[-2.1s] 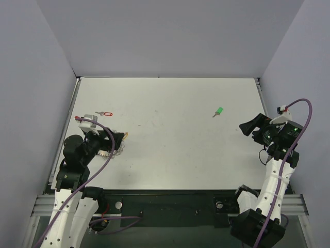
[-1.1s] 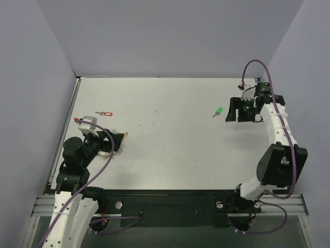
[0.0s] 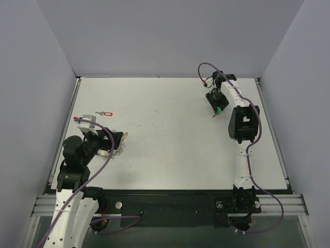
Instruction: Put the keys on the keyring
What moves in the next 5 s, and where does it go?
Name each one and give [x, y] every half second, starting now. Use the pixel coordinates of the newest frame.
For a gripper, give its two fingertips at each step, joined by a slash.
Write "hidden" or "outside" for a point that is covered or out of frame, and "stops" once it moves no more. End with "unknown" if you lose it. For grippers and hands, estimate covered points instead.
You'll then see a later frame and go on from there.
key with green tag: [218, 112] [218, 112] [218, 112] [217, 114] [214, 127] [214, 162] [212, 171] [209, 167] stops
robot's left gripper: [108, 130]/[122, 132] [108, 131]/[122, 132] [107, 131]/[122, 132] [109, 131]/[123, 132] [137, 137]/[145, 146] [182, 163]/[188, 178] [200, 164]/[208, 179] [206, 160]/[214, 172] [206, 158]/[212, 165] [208, 158]/[213, 165] [208, 158]/[211, 162]
robot's right gripper: [216, 113]/[222, 111] [218, 114]/[220, 113] [219, 114]/[221, 113] [219, 114]/[220, 114] [213, 126]/[215, 126] [216, 163]/[217, 162] [214, 169]/[214, 168] [212, 163]/[212, 163] stops

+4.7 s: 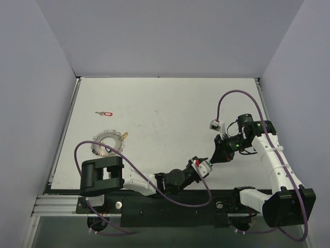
key with green tag: [209, 165] [209, 164] hidden hidden [206, 163] [200, 172] [198, 185] [198, 185] [198, 184] [198, 184] [202, 176]
robot's left gripper: [208, 158]/[212, 164] [209, 160]/[210, 162] [209, 159]/[211, 163] [209, 159]/[211, 162] [208, 161]/[208, 161] [204, 166]/[204, 166] [203, 183]/[203, 183] [202, 182]/[202, 182] [203, 181]/[203, 181] [203, 180]/[203, 180] [198, 175]/[197, 180]
robot's right gripper: [211, 162]/[211, 161] [211, 162]/[211, 161] [210, 162]/[211, 161] [210, 162]/[211, 161] [210, 162]/[211, 161] [216, 162]/[216, 152] [210, 173]/[202, 159] [207, 179]/[201, 170] [205, 178]/[201, 173] [204, 177]/[202, 174] [206, 174]/[205, 173]

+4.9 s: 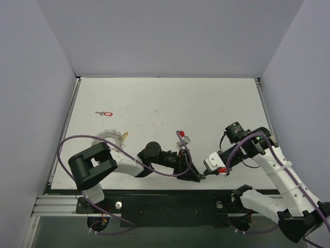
key with green tag: [202, 177] [207, 169] [213, 164] [233, 165] [237, 162] [234, 153] stops
robot's left gripper: [201, 177]/[200, 180] [184, 162]/[187, 171] [188, 166]/[191, 175] [166, 157]/[171, 168] [156, 158]/[161, 169] [156, 159]/[161, 171] [157, 159]/[162, 171] [157, 159]/[162, 171] [156, 159]/[162, 171] [148, 153]/[161, 167] [128, 143]/[144, 145]
robot's right gripper: [205, 175]/[204, 173] [209, 168]/[209, 167] [212, 161]/[212, 160] [239, 162]/[240, 161] [238, 160]/[239, 159] [232, 149]/[233, 149] [231, 147]/[232, 147] [231, 147]/[232, 147] [230, 147]/[232, 146] [232, 139]/[236, 137] [222, 146]/[234, 140]

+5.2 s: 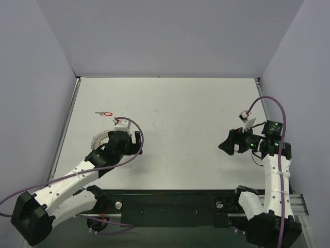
robot's left gripper: [124, 143]/[141, 144] [121, 142]/[138, 142] [122, 143]/[138, 141] [118, 147]/[131, 144] [118, 149]/[125, 146] [118, 147]/[126, 144] [116, 150]/[123, 147] [116, 153]/[122, 150] [118, 152]/[120, 152] [117, 153]/[118, 152] [120, 150]/[120, 150]

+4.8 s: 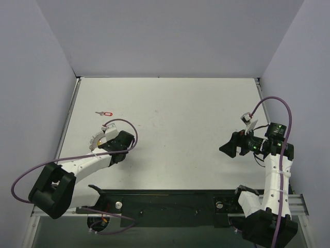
large metal keyring with tags: [106, 144] [107, 143] [106, 143] [106, 143] [110, 144] [119, 146] [128, 148] [146, 146] [159, 146] [164, 147] [167, 146]
robot's left gripper: [117, 152]/[117, 152] [132, 150]/[132, 150] [120, 150]/[123, 149] [116, 151]/[118, 150] [117, 153]/[118, 152] [120, 151]/[120, 151] [135, 148]/[135, 148] [150, 139]/[150, 139] [160, 133]/[160, 133] [166, 138]/[166, 138] [170, 134]/[170, 134]
robot's right gripper: [220, 148]/[230, 142] [220, 148]/[230, 143] [220, 148]/[230, 143] [220, 149]/[230, 143] [220, 149]/[230, 144] [220, 149]/[230, 144] [220, 149]/[230, 144] [218, 153]/[226, 146] [207, 156]/[207, 140] [187, 149]/[186, 137] [175, 143]/[181, 133]

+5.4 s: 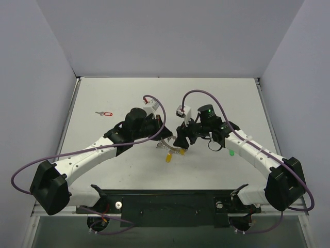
large metal keyring with tags: [171, 145] [173, 145] [172, 148] [172, 150] [172, 151] [172, 150] [171, 150] [173, 153] stops
robot's left gripper: [172, 134]/[172, 134] [172, 134]/[172, 134] [171, 136]/[172, 136] [162, 138]/[164, 139] [173, 150]/[174, 151] [168, 136]/[169, 136] [153, 133]/[160, 134] [153, 138]/[160, 140] [163, 146]/[167, 146] [163, 143]/[166, 142] [165, 142]/[166, 142]
robot's right gripper: [174, 144]/[179, 136] [175, 141]/[176, 139] [175, 144]/[176, 143] [175, 145]/[175, 144] [175, 144]/[176, 143] [175, 145]/[175, 143] [175, 145]/[175, 144] [177, 150]/[178, 149] stops

